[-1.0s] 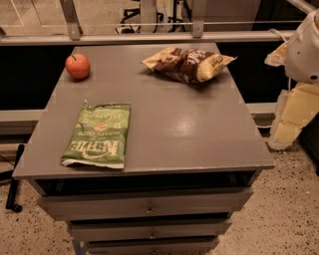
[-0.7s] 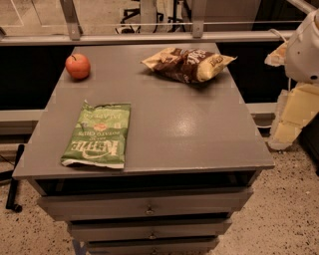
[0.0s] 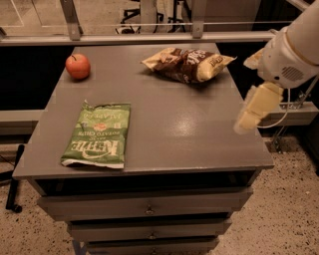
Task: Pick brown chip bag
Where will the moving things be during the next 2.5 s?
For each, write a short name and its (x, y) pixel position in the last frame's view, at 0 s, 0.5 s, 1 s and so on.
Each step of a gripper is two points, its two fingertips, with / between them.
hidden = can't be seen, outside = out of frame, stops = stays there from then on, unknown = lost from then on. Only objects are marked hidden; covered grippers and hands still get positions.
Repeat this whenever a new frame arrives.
robot gripper: (239, 130)/(245, 63) (212, 111)/(219, 59) (187, 93)/(198, 55) (176, 86)/(188, 53) (169, 82)/(182, 52) (177, 71)/(183, 57)

